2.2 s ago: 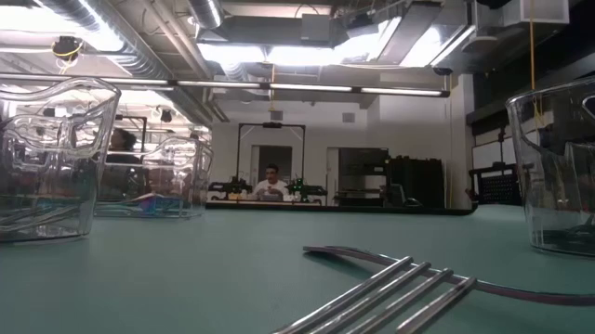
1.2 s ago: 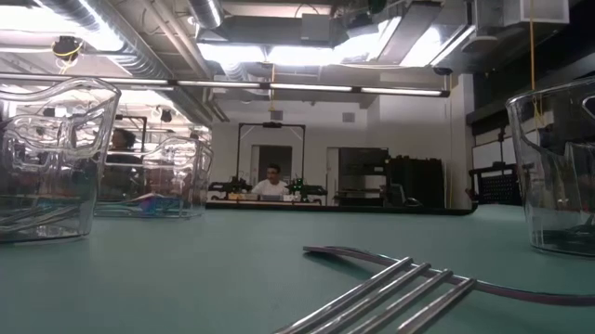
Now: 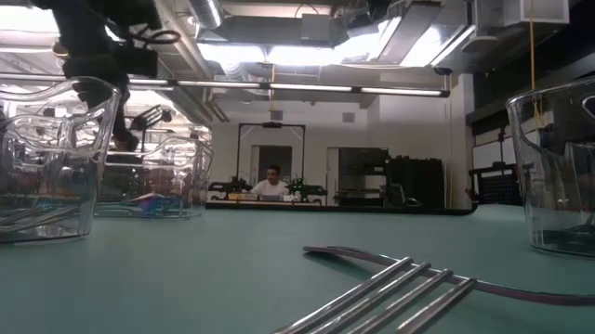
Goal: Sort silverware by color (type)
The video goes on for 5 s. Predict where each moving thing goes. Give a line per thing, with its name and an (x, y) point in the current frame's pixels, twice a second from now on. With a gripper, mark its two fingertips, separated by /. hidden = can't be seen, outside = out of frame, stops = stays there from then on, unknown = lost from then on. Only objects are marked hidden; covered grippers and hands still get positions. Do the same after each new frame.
iridescent fork: (123, 132) (121, 165) (119, 188) (119, 195) (120, 198) stops
robot's left gripper: (125, 140)/(125, 140) (117, 173)/(117, 173) (102, 197)/(102, 197) (100, 199)/(100, 199) (100, 199)/(100, 199) (93, 178)/(89, 180) (145, 97)/(142, 94) outside outside outside outside
robot's right gripper: outside outside outside outside outside outside outside outside outside outside/(345, 5) (362, 7)/(355, 27)

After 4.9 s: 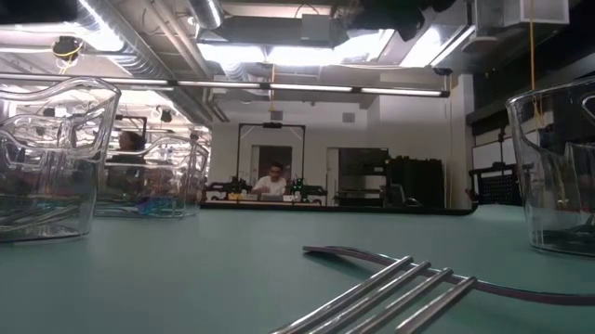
silver fork: (383, 302) (392, 304) (399, 304) (423, 306) (415, 308) hidden hidden hidden hidden hidden hidden
robot's right gripper: (360, 2)/(353, 23) (363, 8)/(356, 28) (364, 11)/(357, 31) (364, 11)/(357, 31) (365, 10)/(357, 30) (365, 11)/(357, 30) (367, 13)/(359, 33) stops

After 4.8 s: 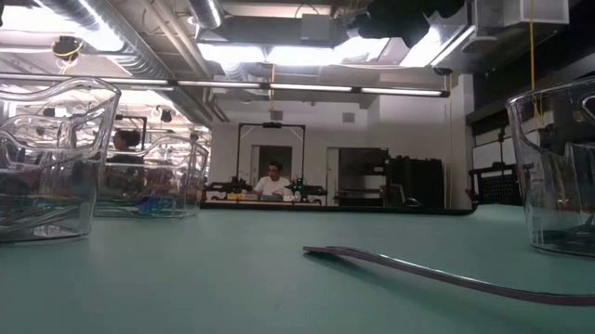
robot's left gripper: outside outside outside outside outside outside (491, 63)/(487, 39) (463, 214)/(455, 220) (437, 239)/(423, 248) (402, 264)/(385, 277) (378, 278)/(359, 292)

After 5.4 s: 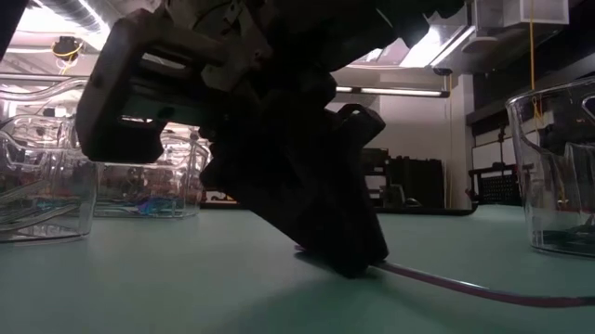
iridescent fork: (456, 285) (450, 282) (446, 263) (439, 248) (418, 202) (381, 94) (358, 30) hidden (152, 52) (120, 115) (102, 156)
robot's left gripper: (365, 284)/(344, 298) (348, 291)/(338, 297) (349, 286)/(340, 291) (333, 255)/(329, 257) (325, 256)/(324, 256) (318, 161)/(318, 161) (224, 13)/(224, 13) (147, 11)/(147, 10) (113, 44)/(113, 44) (82, 107)/(82, 107) (67, 145)/(67, 145)
robot's right gripper: (369, 14)/(361, 35) (369, 14)/(361, 35) (369, 14)/(361, 35) (369, 15)/(361, 35) (369, 15)/(361, 35) outside/(357, 5) outside outside outside outside outside

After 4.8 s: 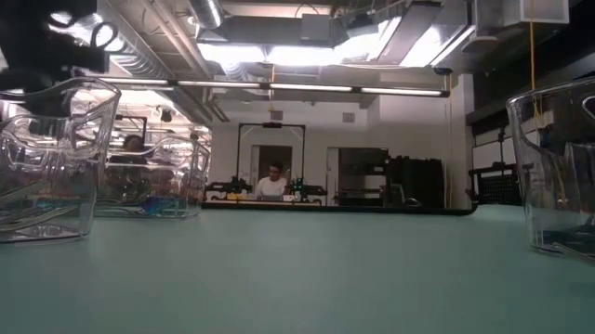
iridescent fork: (100, 152) (103, 155) (103, 161) (102, 172) (102, 182) (103, 186) (109, 193) (114, 200) stops
robot's left gripper: (71, 139)/(71, 139) (68, 146)/(68, 146) (68, 153)/(67, 153) (62, 164)/(62, 164) (61, 165)/(60, 165) (61, 164)/(58, 167) (62, 164)/(58, 167) (72, 148)/(67, 151) (180, 80)/(179, 72) (189, 7)/outside (184, 47)/(175, 32)

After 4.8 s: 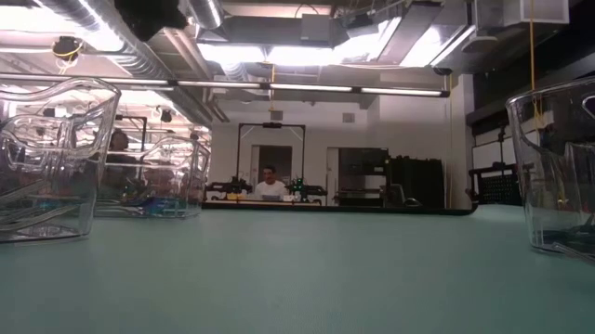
robot's left gripper: (185, 23)/(176, 5) (185, 74)/(176, 62) (195, 65)/(186, 51) (197, 62)/(188, 48) stops

